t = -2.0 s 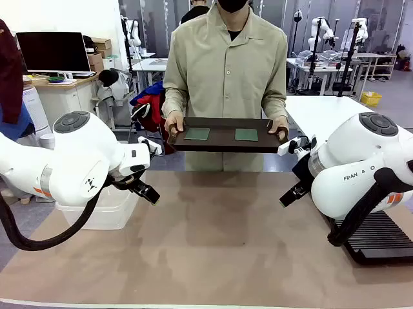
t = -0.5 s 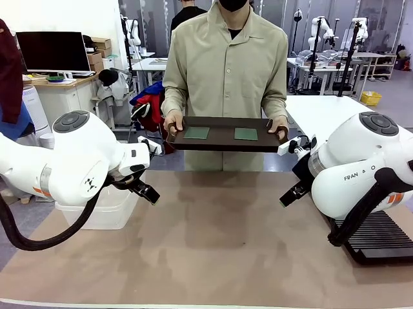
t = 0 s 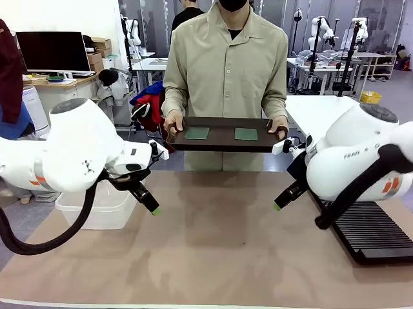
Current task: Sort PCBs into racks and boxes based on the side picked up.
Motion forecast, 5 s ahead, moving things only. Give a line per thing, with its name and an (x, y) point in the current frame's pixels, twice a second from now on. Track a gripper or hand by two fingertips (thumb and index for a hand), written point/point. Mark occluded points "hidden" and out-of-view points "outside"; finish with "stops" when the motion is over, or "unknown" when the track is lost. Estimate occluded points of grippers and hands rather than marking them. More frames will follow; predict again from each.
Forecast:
green circuit board: (197, 133) (196, 133) (196, 133) (196, 133) (196, 133) (195, 132) (194, 131) (193, 131) (194, 132) (195, 129) (197, 124)
hand on the left: (181, 129)/(169, 133) (180, 129)/(168, 133) (179, 130)/(168, 133) (179, 130)/(168, 133) (179, 130)/(168, 133) (179, 129)/(167, 132) (182, 127)/(167, 130) (207, 123)/(177, 126) (202, 126)/(175, 128) (198, 122)/(179, 124) (194, 117)/(184, 118)
robot's left gripper: (156, 213)/(142, 197) (144, 203)/(139, 184) (135, 179)/(129, 160) (136, 180)/(130, 161) (130, 159)/(121, 143) (126, 135)/(112, 120) (127, 127)/(112, 112) (134, 121)/(117, 110) (136, 110)/(120, 98) (132, 106)/(116, 94) (133, 106)/(117, 93)
robot's right gripper: (295, 195)/(277, 208) (300, 185)/(285, 196) (316, 153)/(304, 164) (316, 156)/(304, 166) (327, 126)/(316, 135) (331, 105)/(319, 114) (333, 100)/(320, 108) (334, 100)/(321, 108) (337, 102)/(325, 109) stops

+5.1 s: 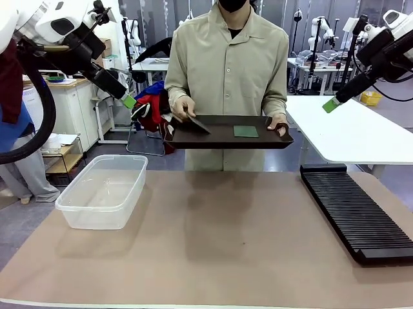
green circuit board: (197, 123) (175, 68) (138, 113) (144, 112) (150, 112) (156, 112) (159, 113) (159, 113) (158, 112) stops
green circuit board: (246, 131) (247, 132) (239, 126) (244, 128) (249, 131) (253, 134) stops
dark brown tray: (228, 133) (230, 134) (223, 127) (227, 130) (232, 132) (236, 135) stops
hand on the left: (194, 116)/(185, 117) (173, 76)/(181, 79) (141, 106)/(136, 109) (150, 105)/(141, 108) (158, 104)/(146, 106) (164, 104)/(150, 106) stops
hand on the right: (268, 128)/(281, 135) (271, 127)/(285, 134) (261, 122)/(275, 128) (267, 125)/(280, 132) (272, 128)/(285, 135) (276, 131)/(290, 138) stops
robot's left gripper: (133, 106)/(117, 93) (133, 106)/(117, 93) (132, 106)/(117, 93) (132, 106)/(117, 93) (132, 106)/(117, 93) (133, 106)/(117, 93) (136, 99)/(118, 104) (137, 90)/(120, 104) (139, 92)/(121, 107) (143, 85)/(130, 111) (155, 91)/(147, 119)

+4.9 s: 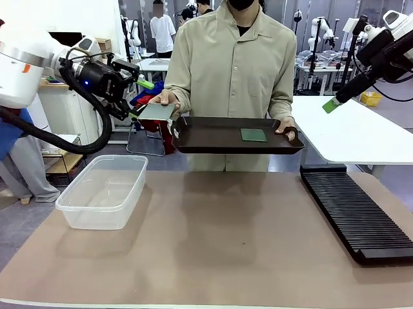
green circuit board: (156, 111) (156, 111) (156, 108) (156, 103) (157, 98) stops
green circuit board: (254, 135) (254, 135) (253, 134) (253, 133) (252, 133) (252, 133) (252, 133) (252, 132) (250, 132) (244, 131) (244, 132)
dark brown tray: (236, 136) (236, 135) (236, 135) (236, 134) (236, 133) (234, 133) (234, 133) (233, 133) (231, 132) (225, 130) (225, 132)
hand on the left: (165, 104)/(150, 105) (165, 103)/(150, 104) (165, 102)/(150, 102) (166, 97)/(153, 97) (167, 91)/(156, 91) (165, 89)/(155, 89) (166, 91)/(156, 89) (166, 91)/(156, 89) (168, 97)/(157, 97) (173, 125)/(161, 129) (173, 128)/(162, 132)
hand on the right: (277, 131)/(291, 139) (277, 131)/(290, 138) (276, 131)/(290, 138) (276, 130)/(289, 137) (276, 129)/(289, 137) (275, 130)/(288, 137) (275, 130)/(288, 137) (275, 129)/(288, 136) (273, 129)/(286, 136) (268, 128)/(279, 135) (267, 128)/(279, 135)
robot's left gripper: (153, 90)/(144, 117) (155, 89)/(150, 119) (157, 97)/(156, 108) (157, 101)/(157, 106) (157, 103)/(157, 104) stops

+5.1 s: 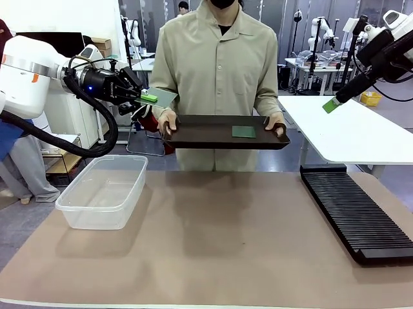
green circuit board: (157, 97) (142, 108) (124, 124) (108, 155) (106, 167) (109, 172) (113, 179) (117, 186) (119, 191) (118, 196) (118, 199)
green circuit board: (244, 132) (250, 133) (254, 133) stops
dark brown tray: (225, 132) (231, 133) (236, 134) stops
hand on the left: (173, 129)/(162, 132) (180, 129)/(168, 133) (185, 129)/(173, 134) stops
hand on the right: (267, 128)/(279, 135) (274, 130)/(285, 137) (279, 131)/(290, 138) stops
robot's left gripper: (157, 102)/(157, 103) (153, 106)/(153, 107) (124, 129)/(124, 130) (108, 161)/(107, 162) (106, 173)/(106, 173) (106, 174)/(106, 175) (110, 186)/(109, 187) (116, 194)/(115, 194) (121, 195)/(115, 196) (121, 188)/(104, 192) (116, 182)/(94, 185)

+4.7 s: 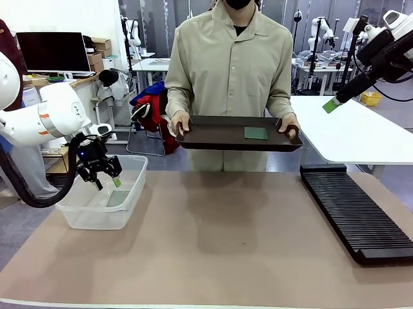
green circuit board: (256, 133) (255, 133) (254, 133) (254, 133) (253, 132) (252, 132) (251, 132) (251, 132) (248, 128) (239, 126) (223, 120)
dark brown tray: (237, 134) (237, 133) (236, 133) (236, 133) (235, 133) (234, 133) (234, 133) (234, 133) (229, 129) stops
hand on the left: (187, 130)/(175, 134) (186, 129)/(174, 133) (186, 129)/(174, 133) (185, 129)/(174, 133) (184, 129)/(172, 133) (182, 129)/(170, 132) (184, 125)/(170, 127) (187, 120)/(171, 120) (227, 122)/(227, 127) (237, 121)/(247, 125) (213, 115)/(222, 116)
hand on the right: (281, 130)/(292, 137) (279, 130)/(290, 137) (279, 131)/(290, 137) (279, 130)/(290, 137) (278, 130)/(289, 137) (276, 130)/(288, 137) (275, 129)/(287, 137) (274, 129)/(287, 137) (272, 126)/(284, 133) stops
robot's left gripper: (119, 185)/(98, 189) (117, 179)/(94, 182) (118, 180)/(94, 183) (116, 171)/(94, 172) (108, 151)/(95, 145) (95, 134)/(91, 125) (92, 114)/(92, 104) (94, 111)/(95, 102) (94, 110)/(95, 101) (102, 104)/(103, 93) (107, 103)/(109, 93)

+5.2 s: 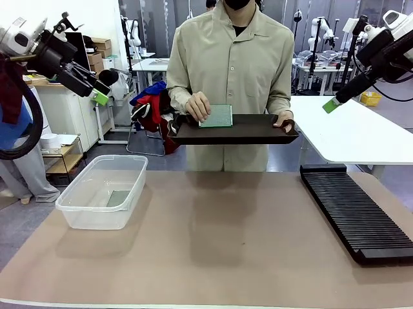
green circuit board: (216, 116) (200, 109) (172, 109) (155, 111) (159, 116) (164, 115) (163, 115) (159, 115) (156, 113) stops
dark brown tray: (232, 129) (225, 134) (220, 135) (217, 136) (221, 138) (228, 139) (232, 142) stops
hand on the left: (201, 113)/(209, 113) (189, 105)/(191, 106) (168, 104)/(160, 107) (156, 105)/(142, 109) (159, 108)/(146, 111) (164, 105)/(151, 110) (164, 105)/(148, 109) (161, 105)/(147, 109) (159, 105)/(146, 107) stops
hand on the right: (274, 125)/(287, 131) (266, 128)/(279, 135) (259, 128)/(272, 135) (255, 129)/(268, 136) (262, 131)/(274, 138) (269, 133)/(283, 140) (272, 134)/(286, 142) stops
robot's left gripper: (107, 102)/(109, 93) (106, 102)/(109, 92) (106, 102)/(109, 92) (108, 105)/(110, 101) (109, 99)/(110, 112) (112, 100)/(112, 112) (120, 104)/(121, 124) (136, 98)/(137, 123) (139, 99)/(141, 124) (147, 96)/(152, 123) (149, 92)/(154, 120)

